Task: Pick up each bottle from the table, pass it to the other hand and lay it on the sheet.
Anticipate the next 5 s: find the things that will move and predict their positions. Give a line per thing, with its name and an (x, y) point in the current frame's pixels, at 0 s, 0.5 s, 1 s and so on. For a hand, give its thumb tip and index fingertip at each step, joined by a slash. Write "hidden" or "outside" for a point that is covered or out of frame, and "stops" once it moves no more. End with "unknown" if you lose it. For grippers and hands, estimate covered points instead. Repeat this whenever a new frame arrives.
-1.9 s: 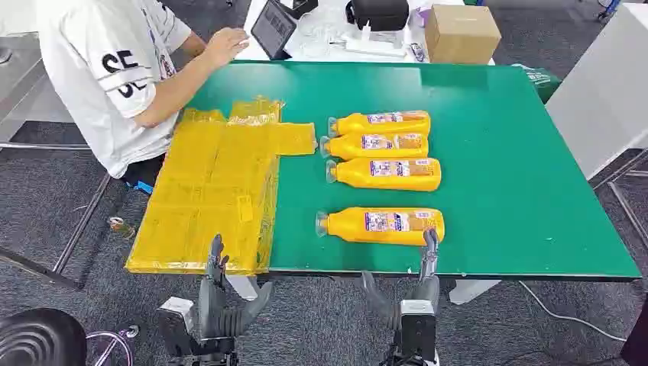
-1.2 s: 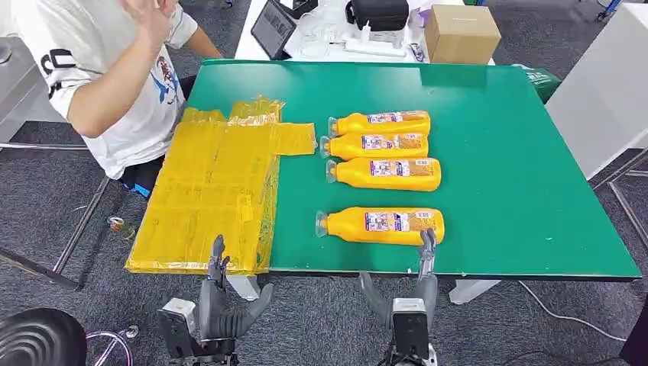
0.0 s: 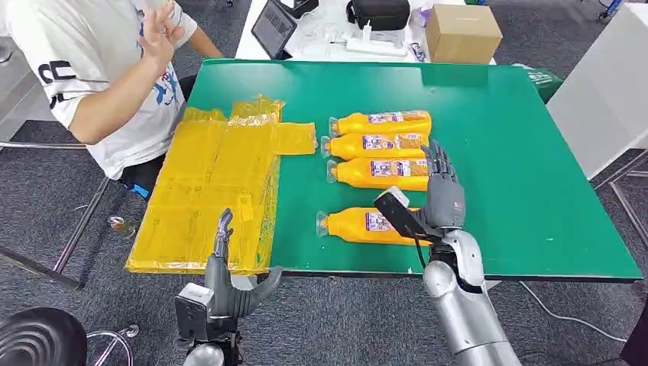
orange detergent bottle: (383, 225) (383, 225) (383, 225) (383, 225) (382, 223) (379, 221) (369, 225) (353, 225) (336, 221) (316, 223) (293, 235)
left robot hand: (278, 269)/(228, 210) (281, 271)/(233, 210) (279, 269)/(232, 212) (280, 268)/(233, 212) (283, 269)/(238, 212) (285, 270)/(241, 214) (286, 270)/(242, 214) (287, 270)/(246, 211) (288, 269)/(254, 206) (292, 270)/(261, 206) (297, 274)/(267, 211)
right robot hand: (403, 200)/(425, 145) (375, 214)/(386, 170) (387, 235)/(389, 182) (407, 251)/(402, 197) (416, 254)/(409, 201) (410, 252)/(408, 203) (400, 257)/(402, 212) (379, 264)/(390, 219) (354, 270)/(377, 224) (332, 277)/(360, 229) (317, 287)/(338, 236)
person's hand: (182, 30)/(171, 2) (185, 26)/(174, 0) outside (182, 16)/(188, 25) (179, 23)/(185, 31) (176, 31)/(182, 37) (176, 34)/(182, 40) stops

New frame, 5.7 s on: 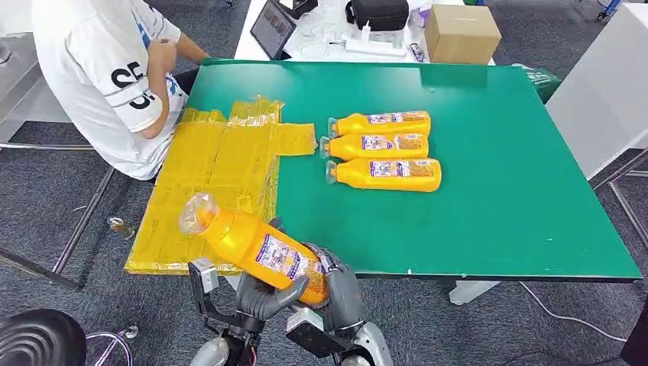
orange detergent bottle: (259, 251) (254, 256) (249, 262) (245, 266) (250, 256) (242, 227) (214, 190) (207, 181) (215, 195) (222, 209) (227, 213)
orange detergent bottle: (386, 174) (386, 174) (386, 174) (386, 174) (386, 174) (386, 174) (394, 180) (406, 194) (404, 209) (403, 224) (403, 227)
left robot hand: (305, 279)/(276, 219) (297, 279)/(275, 223) (290, 279)/(274, 227) (283, 279)/(268, 235) (287, 270)/(267, 232) (281, 241)/(242, 214) (244, 201)/(200, 181) (217, 196)/(207, 157) (219, 207)/(215, 167) (220, 217)/(222, 178) (211, 206)/(198, 166)
right robot hand: (297, 301)/(307, 246) (292, 303)/(299, 248) (288, 305)/(291, 250) (284, 306)/(282, 249) (281, 306)/(288, 244) (295, 306)/(298, 241) (354, 275)/(351, 214) (408, 227)/(429, 174) (403, 227)/(424, 176) (398, 227)/(419, 179) (393, 234)/(413, 182)
person's hand: (170, 40)/(176, 45) (172, 40)/(178, 45) (173, 40)/(179, 45) (172, 39)/(178, 44) (169, 41)/(175, 46) (216, 57)/(227, 66) (321, 116)/(339, 129) (339, 152)/(356, 164) (260, 107)/(277, 113) (181, 62)/(198, 63) (174, 109)/(175, 122)

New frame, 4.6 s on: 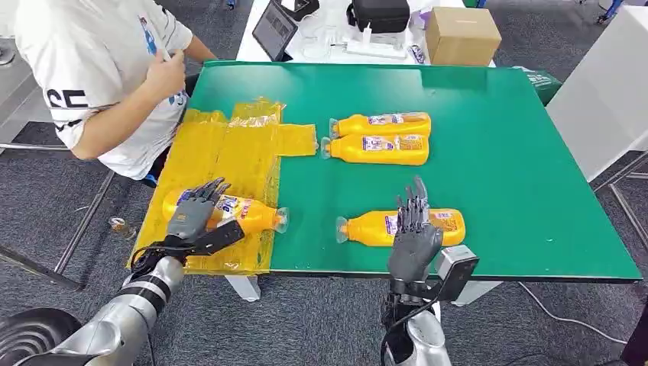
orange detergent bottle: (224, 212) (227, 213) (230, 214) (226, 130) (229, 106) stops
orange detergent bottle: (403, 227) (403, 227) (403, 227) (403, 227) (403, 227) (404, 230) (401, 222) (387, 200) (403, 156) (421, 145) (343, 195)
left robot hand: (221, 219)/(224, 180) (208, 202)/(191, 162) (192, 181)/(140, 140) (215, 189)/(150, 141) (244, 202)/(185, 148) (256, 205)/(202, 151) (262, 208)/(210, 154) (269, 213)/(221, 160) (277, 222)/(238, 170) (288, 230)/(256, 176) (303, 241)/(279, 180)
right robot hand: (397, 227)/(418, 179) (392, 236)/(411, 182) (384, 235)/(398, 184) (383, 224)/(406, 173) (407, 244)/(416, 189) (429, 254)/(428, 201) (429, 251)/(426, 204) (413, 236)/(417, 194) (408, 205)/(437, 166) (404, 200)/(452, 163) (344, 244)/(376, 201)
person's hand: (165, 53)/(182, 53) (176, 124)/(173, 139) (185, 181)/(176, 205) (193, 115)/(201, 127) (198, 94)/(210, 99) (182, 64)/(193, 71) (166, 24)/(174, 29) (157, 0)/(164, 2) outside outside outside

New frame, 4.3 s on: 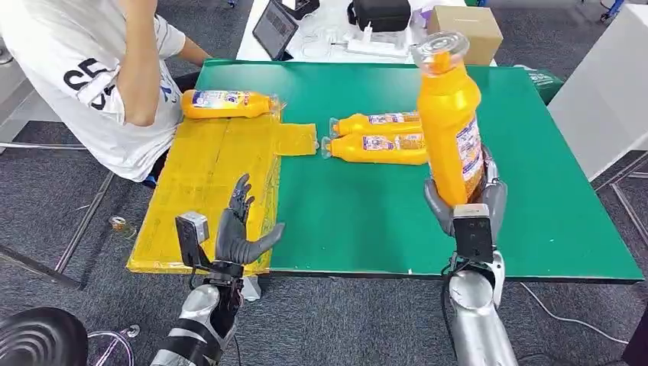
orange detergent bottle: (452, 125) (374, 175) (297, 224) (287, 229) (278, 236) (280, 236) (285, 217) (233, 183) (214, 192) (222, 211) (229, 211)
orange detergent bottle: (378, 149) (378, 149) (378, 149) (384, 158) (406, 202) (397, 224) stops
left robot hand: (281, 225)/(246, 175) (297, 237)/(270, 178) (312, 248)/(294, 182) (315, 253)/(300, 194) (304, 253)/(297, 207) (307, 252)/(298, 213) (313, 239)/(289, 207) (250, 198)/(237, 163) (224, 204)/(223, 172) (228, 221)/(234, 192) (236, 217)/(248, 187)
right robot hand: (428, 183)/(483, 148) (368, 226)/(407, 186) (308, 270)/(330, 223) (303, 279)/(320, 227) (298, 284)/(305, 226) (298, 282)/(303, 221) (295, 275)/(311, 216) (376, 234)/(402, 175) (412, 217)/(444, 158) (409, 216)/(439, 159) (401, 217)/(427, 161)
person's hand: outside outside (172, 0)/(202, 2) (341, 132)/(353, 146) (358, 174)/(366, 192) (339, 139)/(353, 153) (182, 47)/(193, 54) (170, 44)/(179, 51) (167, 43)/(175, 49) (169, 46)/(177, 52) (170, 49)/(179, 56)

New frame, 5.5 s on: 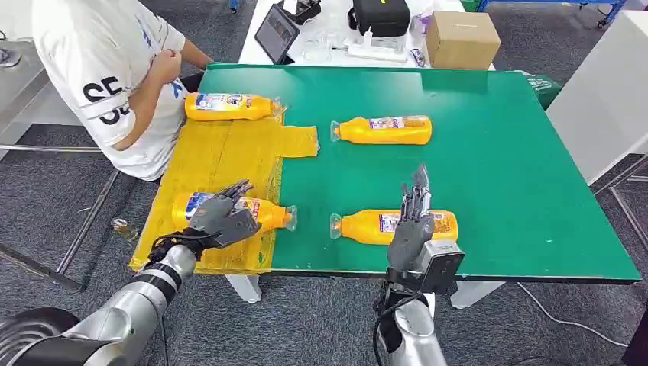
orange detergent bottle: (232, 212) (232, 212) (230, 135) (228, 129) (227, 122) stops
orange detergent bottle: (396, 226) (396, 226) (396, 226) (400, 225) (404, 223) (404, 220) (372, 205) (423, 151) (403, 179) (314, 215) (283, 221)
orange detergent bottle: (383, 126) (383, 126) (383, 126) (383, 126) (383, 126) (383, 126) (383, 126) (384, 130) (388, 166) (391, 215) (393, 219)
left robot hand: (243, 213)/(249, 183) (180, 168)/(108, 136) (201, 179)/(126, 139) (210, 181)/(138, 140) (218, 183)/(151, 142) (226, 185)/(162, 143) (238, 191)/(177, 148) (265, 209)/(231, 163) (281, 229)/(262, 174) (292, 247)/(277, 186) (290, 250)/(278, 187)
right robot hand: (397, 220)/(422, 165) (356, 228)/(375, 181) (385, 232)/(404, 184) (414, 243)/(420, 194) (443, 255)/(435, 204) (439, 251)/(438, 207) (406, 244)/(411, 201) (412, 201)/(463, 172) (391, 228)/(441, 198) (328, 265)/(357, 220) (310, 269)/(327, 222)
person's hand: (173, 51)/(181, 57) (192, 159)/(213, 169) (202, 119)/(214, 126) (184, 81)/(194, 89) (165, 42)/(174, 53) (165, 52)/(174, 59) (189, 32)/(200, 48) (314, 88)/(326, 96) (346, 155)/(357, 165) (315, 174)/(325, 185) (254, 111)/(263, 121)

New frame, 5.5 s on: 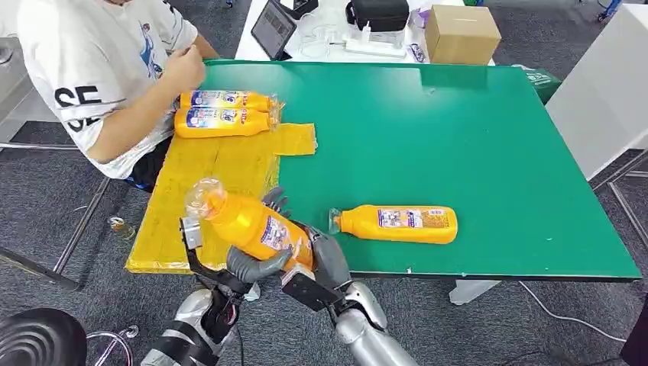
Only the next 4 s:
orange detergent bottle: (253, 227) (247, 233) (245, 220) (246, 181) (232, 162) (222, 185) (223, 218) (230, 216) (239, 216)
left robot hand: (288, 253)/(279, 189) (282, 252)/(270, 206) (279, 237)/(257, 200) (274, 199)/(234, 164) (252, 181)/(208, 148) (233, 202)/(211, 169) (228, 227)/(231, 198) (232, 225)/(240, 197) (239, 218)/(247, 188)
right robot hand: (292, 273)/(297, 223) (286, 276)/(287, 222) (290, 272)/(288, 219) (308, 260)/(303, 209) (351, 238)/(351, 184) (394, 220)/(414, 158) (408, 212)/(436, 152) (404, 213)/(429, 154) (400, 214)/(422, 155)
person's hand: (192, 48)/(201, 58) (170, 42)/(179, 49) (161, 42)/(170, 48) (161, 41)/(170, 47) (159, 40)/(168, 46) (159, 41)/(168, 48) (164, 46)/(173, 54) (162, 38)/(171, 43) (148, 6)/(155, 7)

